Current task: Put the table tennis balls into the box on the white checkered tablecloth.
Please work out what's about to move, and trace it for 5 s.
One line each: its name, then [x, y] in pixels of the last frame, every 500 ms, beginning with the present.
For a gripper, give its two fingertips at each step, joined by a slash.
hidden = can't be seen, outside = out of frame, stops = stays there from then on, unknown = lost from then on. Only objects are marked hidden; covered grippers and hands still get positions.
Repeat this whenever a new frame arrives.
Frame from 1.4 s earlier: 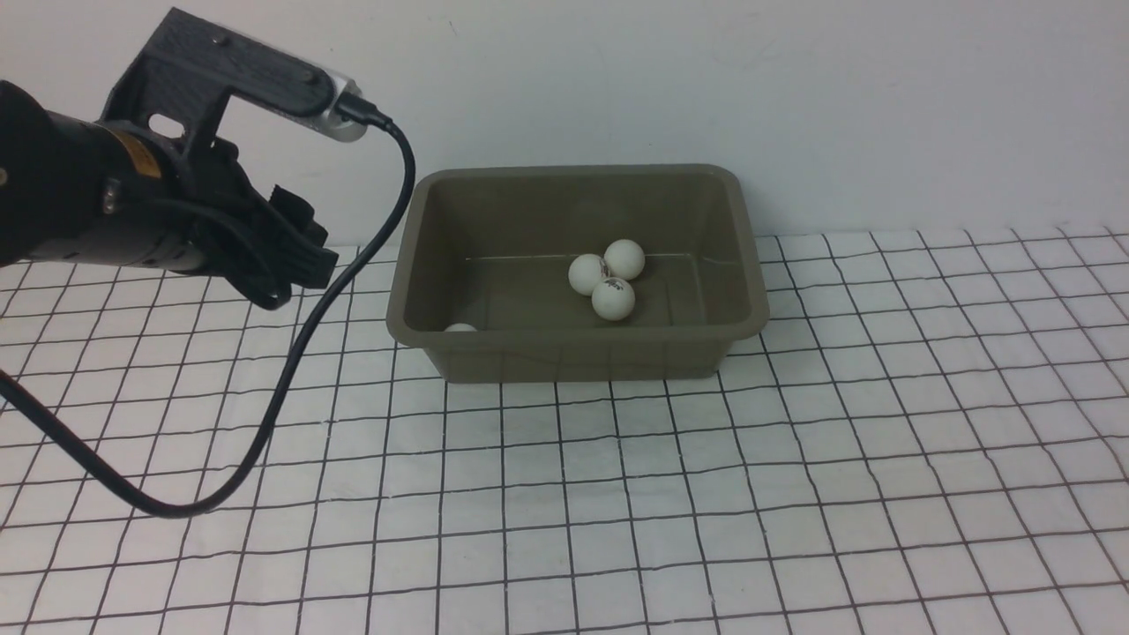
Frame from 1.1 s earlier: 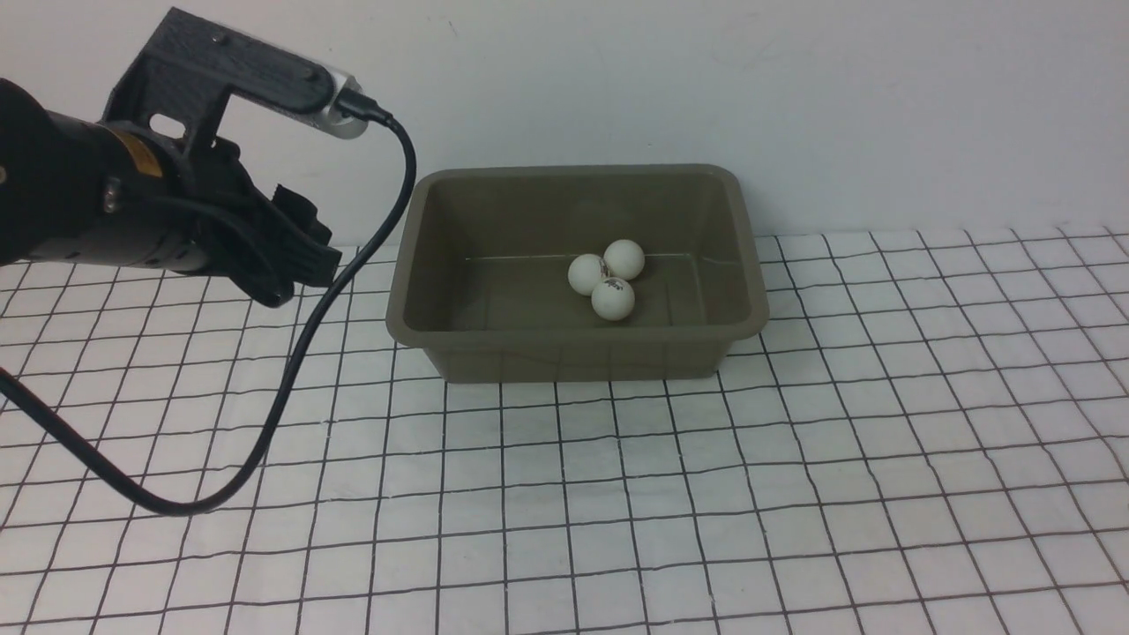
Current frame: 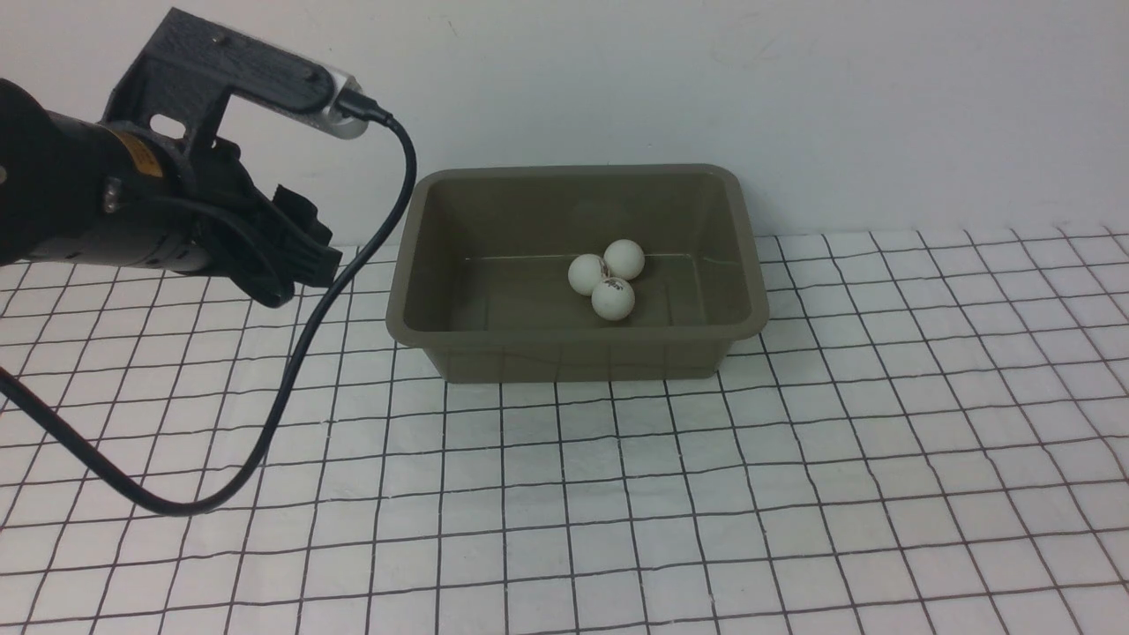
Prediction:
robot's left gripper: [265, 217]/[321, 243] [264, 220]/[321, 245] [268, 222]/[325, 246] [272, 224]/[329, 247] [272, 229]/[329, 251] [274, 229]/[330, 251] [275, 231]/[332, 252] [283, 231]/[340, 251] [290, 238]/[346, 256] [207, 222]/[270, 245] outside

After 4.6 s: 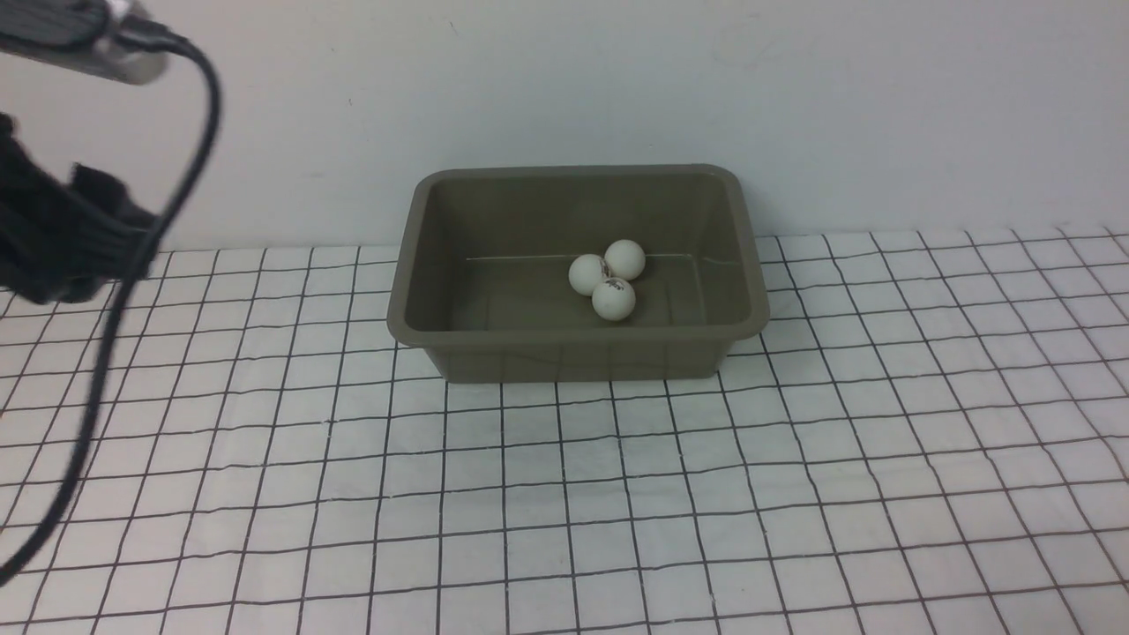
robot's left gripper: [127, 214]/[197, 236] outside outside/[62, 591] [3, 624]/outside outside outside stops

